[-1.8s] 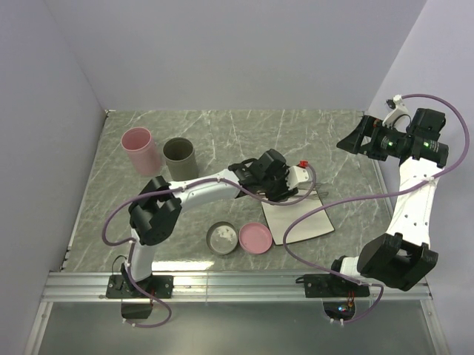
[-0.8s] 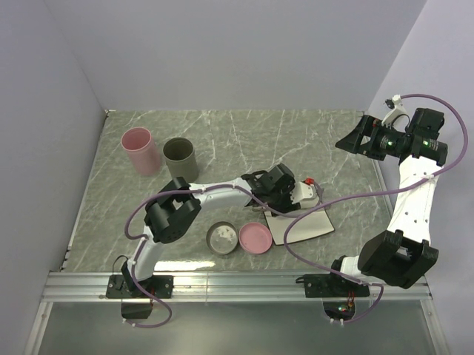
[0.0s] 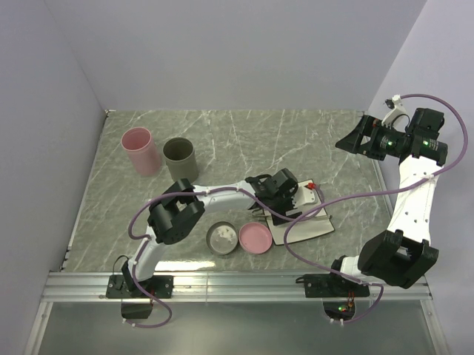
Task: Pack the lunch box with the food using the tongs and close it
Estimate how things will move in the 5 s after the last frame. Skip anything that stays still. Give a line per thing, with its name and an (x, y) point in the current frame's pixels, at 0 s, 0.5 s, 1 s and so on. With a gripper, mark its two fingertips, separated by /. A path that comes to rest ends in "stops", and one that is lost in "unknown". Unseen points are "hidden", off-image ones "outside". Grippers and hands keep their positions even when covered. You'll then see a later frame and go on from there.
gray lid with brown strap: (222, 237) (222, 237) (222, 237) (222, 237) (222, 237) hidden hidden hidden hidden (199, 201) (222, 158)
robot's left gripper: (282, 199)/(286, 221) (286, 197)/(291, 220) (289, 184)/(295, 209) (246, 159)/(257, 185) (179, 155)/(197, 177) (151, 151)/(173, 162) (150, 151)/(169, 156) (151, 148)/(170, 153) (151, 147)/(170, 151) (150, 142)/(169, 147) (160, 135)/(173, 140)
robot's right gripper: (337, 144)/(355, 149) (337, 144)/(355, 149) (337, 143)/(355, 149) (327, 146)/(346, 148) (272, 185)/(286, 167) (237, 248)/(232, 221) (227, 256)/(220, 240) (228, 258)/(221, 244) (228, 255)/(224, 249) (215, 247)/(215, 247) (220, 161)/(220, 161)

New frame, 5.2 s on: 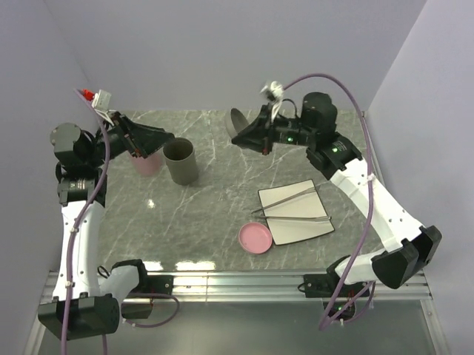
gray lid with brown strap: (238, 127) (242, 123) (246, 121) (247, 118) (244, 120) (240, 120) (210, 117) (184, 126) (179, 145) (179, 148) (178, 149)
robot's left gripper: (163, 130)/(172, 134) (191, 134)/(198, 148) (210, 119)/(218, 130) (228, 115)/(235, 124) (234, 119)/(238, 124) (236, 121)/(236, 121) (210, 121)/(210, 121) (177, 130)/(177, 130) (179, 143)/(179, 143) stops
robot's right gripper: (231, 139)/(231, 139) (241, 120)/(241, 120) (256, 106)/(256, 106) (256, 105)/(256, 105) (252, 106)/(252, 106) (253, 105)/(249, 108) (253, 108)/(249, 123) (259, 120)/(271, 124) (263, 128)/(278, 126) stops

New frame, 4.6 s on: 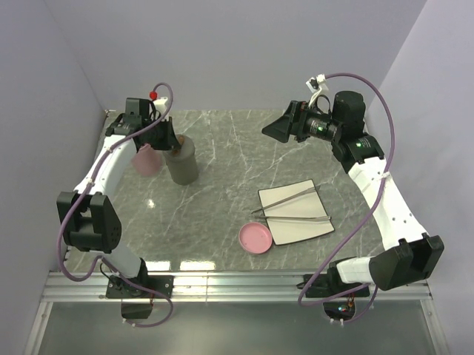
pink lid with brown strap: (256, 237) (256, 237) (256, 237) (256, 237) (256, 237) (256, 237) (256, 237) hidden hidden (229, 185) (244, 142)
robot's left gripper: (179, 146)/(179, 146) (177, 148)/(177, 148) (177, 149)/(177, 149) (175, 149)/(178, 149) (167, 139)/(175, 139) (157, 114)/(179, 118) (164, 121)/(184, 124) (165, 121)/(184, 124) (165, 120)/(184, 124) (165, 114)/(184, 120) (175, 122)/(187, 138)
robot's right gripper: (263, 129)/(278, 127) (263, 130)/(277, 127) (263, 130)/(278, 127) (263, 131)/(278, 128) (266, 142)/(282, 134) (258, 224)/(267, 202) (252, 258)/(253, 234) (249, 258)/(248, 239) (244, 251)/(244, 251) (225, 193)/(225, 193) (247, 133)/(247, 133)

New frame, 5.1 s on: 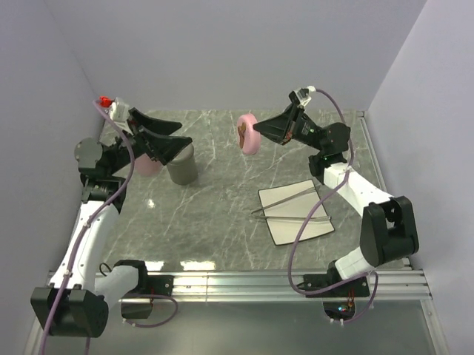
pink lid with brown strap: (249, 134) (253, 134) (250, 139) (249, 141) (247, 143) (245, 142) (224, 133) (170, 129) (131, 134) (131, 134) (136, 137)
robot's left gripper: (181, 124)/(190, 137) (218, 129)/(224, 133) (234, 128)/(240, 133) (238, 132)/(245, 137) (240, 133)/(243, 135) (242, 135)/(242, 135) (222, 129)/(222, 129) (164, 115)/(164, 115) (129, 129)/(129, 129) (131, 126)/(131, 126) (136, 127)/(136, 127)
robot's right gripper: (253, 126)/(253, 126) (261, 121)/(261, 121) (257, 126)/(257, 126) (255, 127)/(255, 127) (253, 129)/(253, 129) (254, 127)/(253, 128) (257, 124)/(250, 143) (258, 127)/(263, 139) (258, 141)/(267, 148) stops

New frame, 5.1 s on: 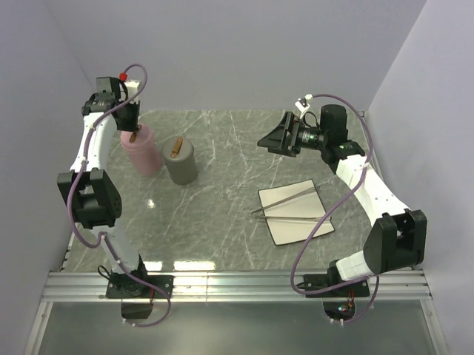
gray lid with brown strap: (178, 149) (178, 149) (178, 149) (178, 149) (178, 149) (178, 149) (178, 149) (178, 149) (180, 150) (193, 153) (205, 158)
pink lid with brown strap: (137, 138) (136, 140) (137, 141) (137, 141) (137, 141) (137, 141) (137, 141) (138, 141) (148, 144) (161, 150) (173, 160)
pink cylindrical container: (141, 152) (141, 152) (141, 152) (141, 152) (141, 152) (141, 152) (142, 152) (143, 153) (151, 156) (165, 162) (176, 172)
gray cylindrical container: (181, 160) (181, 160) (181, 160) (181, 160) (181, 160) (181, 160) (181, 160) (181, 160) (183, 161) (195, 165) (206, 169)
robot's left gripper: (137, 129)/(137, 129) (136, 132)/(136, 132) (137, 133)/(137, 133) (134, 134)/(138, 134) (120, 113)/(134, 114) (100, 123)/(119, 114) (106, 136)/(120, 121) (118, 152)/(129, 134) (132, 161)/(143, 144) (151, 164)/(162, 148) (173, 171)/(184, 155)

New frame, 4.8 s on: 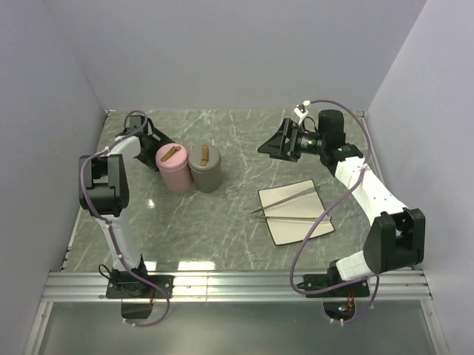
gray lid with brown strap: (204, 158) (207, 158) (207, 158) (207, 158) (209, 163) (211, 171) (213, 191) (214, 201) stops
pink lid with brown strap: (172, 157) (175, 166) (176, 169) (176, 169) (176, 169) (178, 183) (178, 189) (179, 195) stops
pink cylindrical container: (175, 169) (178, 179) (179, 182) (179, 182) (179, 182) (181, 194) (180, 199) (181, 203) stops
gray cylindrical container: (206, 169) (208, 170) (208, 170) (208, 170) (210, 174) (212, 182) (213, 201) (215, 211) stops
robot's left gripper: (166, 167)/(178, 150) (176, 171)/(188, 154) (165, 156)/(177, 142) (157, 163)/(166, 151) (159, 169)/(168, 159) (172, 184)/(181, 176) (178, 192)/(187, 184) (183, 194)/(192, 187) (169, 177)/(180, 169) (137, 136)/(151, 144) (160, 174)/(166, 192)
robot's right gripper: (259, 149)/(269, 155) (252, 140)/(263, 148) (232, 130)/(240, 138) (206, 144)/(212, 152) (201, 152)/(205, 161) (205, 163)/(208, 172) (204, 171)/(207, 179) (206, 185)/(211, 191) (216, 159)/(223, 160) (225, 173)/(232, 156) (220, 206)/(226, 186)

